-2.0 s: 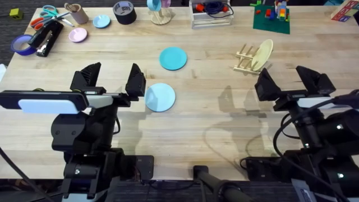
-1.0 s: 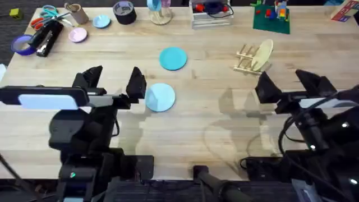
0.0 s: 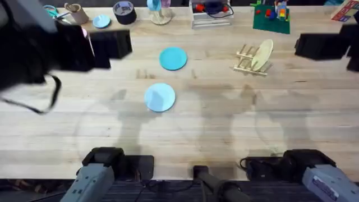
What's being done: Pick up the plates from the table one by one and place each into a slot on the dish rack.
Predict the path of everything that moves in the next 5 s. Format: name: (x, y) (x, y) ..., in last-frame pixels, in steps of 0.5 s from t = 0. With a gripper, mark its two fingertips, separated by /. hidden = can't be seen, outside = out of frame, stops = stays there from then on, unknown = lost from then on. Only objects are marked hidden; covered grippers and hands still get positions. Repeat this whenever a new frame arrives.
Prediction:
robot's left gripper: (77, 34)/(120, 35) (78, 22)/(120, 21) (93, 25)/(112, 25) (104, 33)/(104, 33) (126, 29)/(126, 29) (147, 19)/(147, 19) (147, 19)/(147, 19) (156, 36)/(156, 36) (161, 44)/(161, 44) (155, 45)/(155, 45) (160, 46)/(160, 46)
robot's right gripper: (302, 43)/(347, 41) (297, 38)/(340, 36) (297, 35)/(340, 33) stops

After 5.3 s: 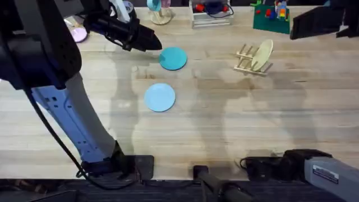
teal plate: (173, 58) (172, 57) (171, 55) (170, 53) (170, 53) (170, 53) (170, 53) (170, 54) (169, 54) (168, 52) (176, 46)
robot's left gripper: (160, 45)/(160, 45) (161, 52)/(161, 52) (160, 61)/(160, 61) (161, 61)/(161, 61) (161, 61)/(161, 61) (161, 61)/(161, 61) (161, 61)/(161, 61) (161, 61)/(161, 61) (161, 61)/(161, 61) (160, 61)/(160, 61) (158, 64)/(158, 64)
robot's right gripper: (297, 35)/(340, 33) (297, 35)/(340, 32) (297, 34)/(340, 32) (294, 34)/(336, 32) (251, 23)/(276, 27) (200, 33)/(220, 33) (179, 41)/(198, 41) (167, 49)/(184, 50) (165, 52)/(179, 53) (170, 52)/(170, 52) (171, 56)/(171, 56)

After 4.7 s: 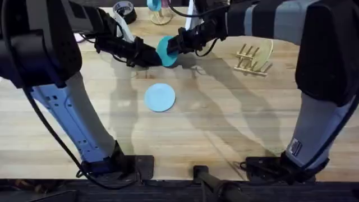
teal plate: (168, 51) (182, 43) (196, 35) (231, 26) (282, 24) (287, 21) (292, 20) (296, 19) stops
robot's left gripper: (160, 62)/(160, 62) (154, 56)/(154, 56) (135, 33)/(135, 33) (111, 40)/(111, 40) (94, 49)/(94, 49) (76, 49)/(106, 49) (72, 60)/(113, 59) stops
robot's right gripper: (170, 52)/(170, 52) (171, 52)/(171, 52) (187, 37)/(187, 37) (234, 29)/(234, 29) (285, 25)/(285, 25) (291, 23)/(291, 23) (291, 23)/(291, 23) (302, 18)/(302, 18) (307, 16)/(307, 17) stops

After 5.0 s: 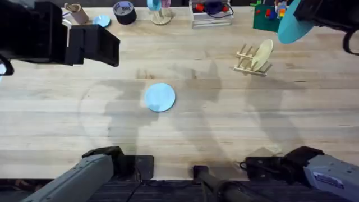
teal plate: (298, 19) (300, 24) (285, 32) (281, 35) (278, 37) (272, 41) (265, 47) (262, 49) (261, 48) (260, 51) (257, 55)
robot's right gripper: (307, 17)/(307, 17) (308, 21)/(308, 21) (291, 28)/(291, 28) (288, 29)/(288, 29) (286, 32)/(286, 32) (276, 38)/(276, 38) (269, 44)/(269, 44) (266, 46)/(266, 46) (265, 45)/(265, 45) (263, 48)/(263, 48) (261, 51)/(261, 51)

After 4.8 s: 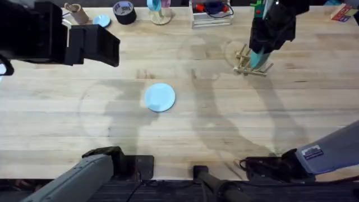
robot's left gripper: (72, 60)/(113, 59) (72, 60)/(113, 59) (72, 60)/(113, 59) (72, 60)/(113, 59) (72, 60)/(113, 59) (72, 60)/(113, 59) (81, 60)/(104, 59) (97, 59)/(97, 59) (130, 71)/(130, 71) (146, 90)/(146, 90) (150, 91)/(150, 91)
robot's right gripper: (261, 51)/(261, 51) (259, 51)/(263, 51) (259, 51)/(263, 51) (272, 36)/(278, 36) (268, 27)/(305, 33) (279, 27)/(317, 31) stops

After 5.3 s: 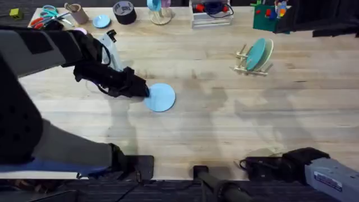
robot's left gripper: (147, 93)/(147, 93) (151, 92)/(151, 92) (151, 91)/(151, 91) (151, 91)/(151, 91) (151, 91)/(151, 91) (151, 91)/(151, 91) (151, 91)/(151, 91) (151, 91)/(151, 91) (151, 91)/(151, 91) (151, 90)/(151, 90) (145, 81)/(145, 81)
robot's right gripper: (281, 27)/(317, 31) (281, 26)/(316, 32) (264, 43)/(298, 49) (213, 65)/(240, 67) (189, 78)/(212, 83) (166, 87)/(189, 96) (158, 91)/(180, 100) (154, 90)/(176, 99) (161, 94)/(172, 99) (163, 95)/(163, 95) (164, 97)/(164, 97)

